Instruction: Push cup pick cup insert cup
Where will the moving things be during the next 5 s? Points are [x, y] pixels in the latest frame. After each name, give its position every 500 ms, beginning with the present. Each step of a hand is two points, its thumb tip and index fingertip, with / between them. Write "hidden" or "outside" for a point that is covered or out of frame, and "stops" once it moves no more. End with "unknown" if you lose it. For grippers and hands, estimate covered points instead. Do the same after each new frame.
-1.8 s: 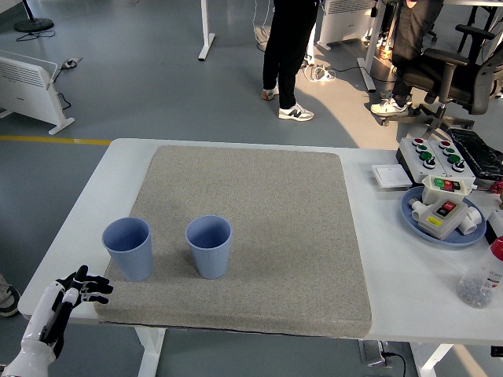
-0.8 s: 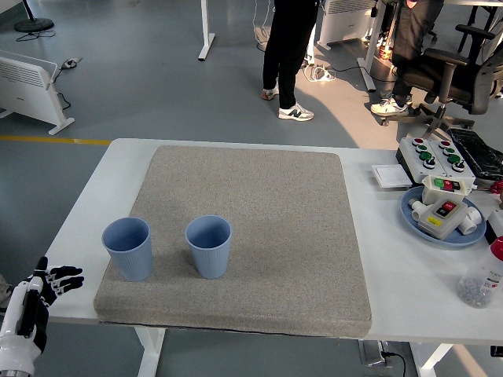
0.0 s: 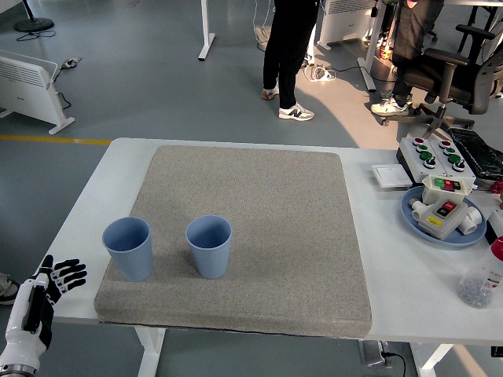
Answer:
blue ribbed plastic cup: [129, 248] [129, 248] [131, 243] [134, 239] [136, 232] [141, 223] [145, 214] [147, 206] [148, 201] stops
black and white robot hand: [49, 256]/[78, 262] [110, 254]/[130, 272] [122, 248]/[139, 265] [134, 243]/[148, 261] [140, 238]/[152, 255] [148, 226]/[160, 244] [155, 216]/[166, 234] [158, 207]/[169, 225] [158, 200]/[168, 219] [156, 199]/[166, 219] [138, 197]/[149, 216]

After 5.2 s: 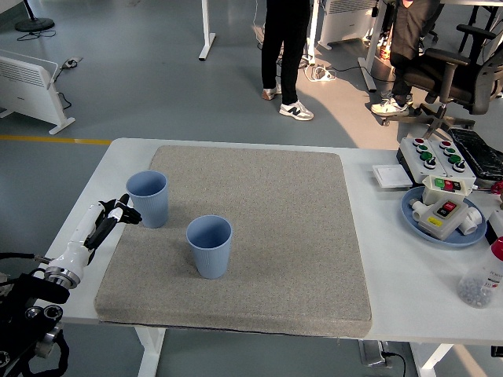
blue ribbed plastic cup: [209, 246] [209, 246] [209, 246] [209, 246] [208, 245] [205, 247] [199, 211] [173, 163] [144, 153] [139, 160] [143, 169]
black and white robot hand: [127, 196]/[139, 214] [189, 218]/[190, 195] [217, 254]/[236, 197] [214, 260]/[243, 210] [207, 258]/[233, 225] [204, 262]/[229, 230] [196, 226]/[223, 193] [171, 177]/[196, 144] [145, 164]/[163, 132] [141, 170]/[157, 139] [148, 175]/[160, 139]

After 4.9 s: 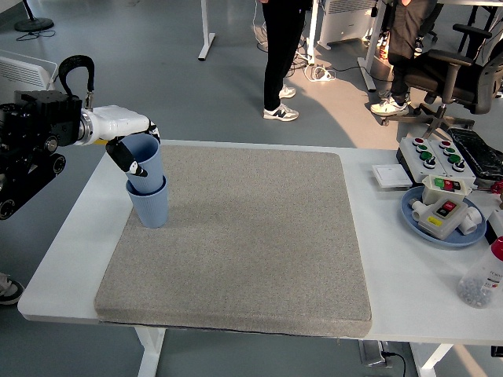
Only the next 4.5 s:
blue ribbed plastic cup: [142, 163] [147, 192] stops
black and white robot hand: [146, 174]/[160, 142] [154, 177]/[164, 126] [149, 101]/[130, 69] [68, 77]/[80, 82] [35, 148]/[63, 147] [27, 189]/[60, 184] [37, 203]/[69, 199] [43, 205]/[74, 201] stops

